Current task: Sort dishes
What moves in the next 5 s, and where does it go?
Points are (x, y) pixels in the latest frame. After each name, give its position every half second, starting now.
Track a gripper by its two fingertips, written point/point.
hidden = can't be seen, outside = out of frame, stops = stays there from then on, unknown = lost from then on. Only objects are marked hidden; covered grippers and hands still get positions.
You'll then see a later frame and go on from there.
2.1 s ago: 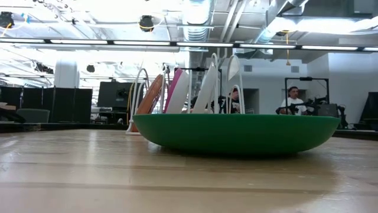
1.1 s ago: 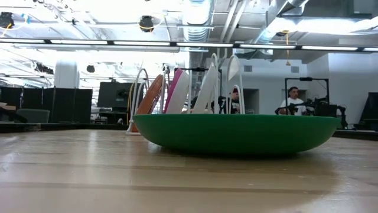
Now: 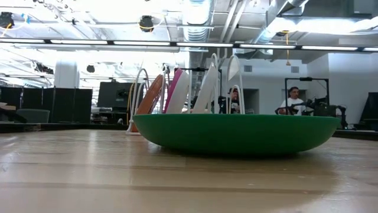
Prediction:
dark green plate: hidden hidden hidden hidden (213, 0) hidden (206, 2) (207, 30) (213, 38) (219, 56) (223, 82)
robot's left gripper: outside outside outside outside outside outside outside (199, 12)/(198, 13) (204, 27)/(203, 28) (214, 37)/(213, 38) (218, 62)/(217, 63)

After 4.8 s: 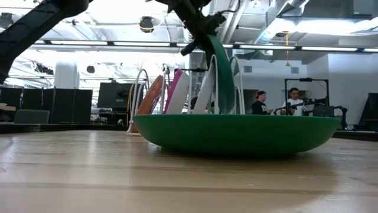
dark green plate: (221, 76) (225, 91) stops
robot's left gripper: (217, 55)/(216, 56) (220, 63)/(217, 65) (220, 62)/(216, 66) (210, 58)/(208, 62) (187, 43)/(187, 41) (174, 50)/(175, 45) (164, 43)/(162, 40) (122, 65)/(122, 59) (125, 94)/(124, 89) (125, 120)/(126, 119) (131, 105)/(133, 102)
robot's right gripper: outside outside outside outside outside (265, 4)/(266, 8) outside outside/(279, 7) (277, 1)/(277, 10) (279, 3)/(279, 11) (278, 5)/(279, 13)

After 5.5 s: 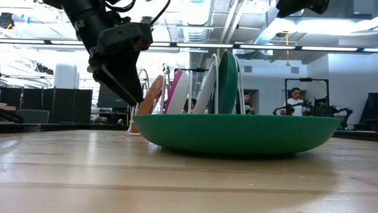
bright green plate: (236, 133) (236, 133) (233, 133) (222, 129) (206, 123) (174, 71) (139, 0) hidden (144, 0) stops
robot's left gripper: (134, 103)/(140, 100) (139, 103)/(148, 98) (148, 123)/(159, 120) (145, 140)/(155, 138) (158, 128)/(159, 128) (177, 43)/(177, 43) outside outside outside stops
robot's right gripper: (276, 7)/(276, 15) (273, 10)/(274, 17) (274, 11)/(275, 18) (274, 11)/(275, 19) (275, 12)/(276, 19) (273, 13)/(275, 19) (265, 22)/(268, 27) (263, 21)/(266, 26) stops

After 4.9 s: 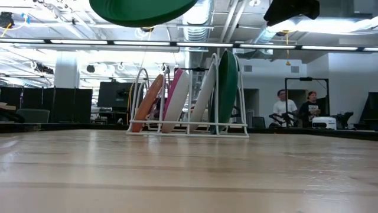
bright green plate: (144, 0) (144, 1) (144, 1) (143, 3) (141, 7) (142, 12) (143, 11) (148, 2) (154, 7) (145, 0) (151, 0)
robot's right gripper: (263, 19)/(266, 24) (261, 20)/(265, 26) (260, 22)/(264, 27) (260, 22)/(264, 27) (260, 22)/(263, 27) (260, 22)/(264, 27) (260, 22)/(264, 27) (259, 23)/(263, 28) (256, 30)/(260, 33) (256, 19)/(260, 24) (253, 10)/(256, 16)

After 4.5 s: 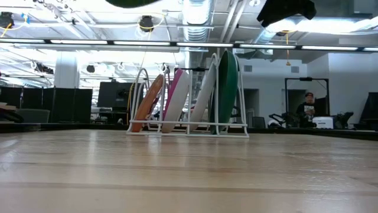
robot's right gripper: (256, 19)/(260, 24) (253, 10)/(256, 16) (249, 7)/(252, 13) outside/(256, 2) outside/(257, 1) outside/(256, 3) outside/(256, 2) outside/(257, 4) outside/(257, 3) outside/(259, 5) outside/(257, 7)

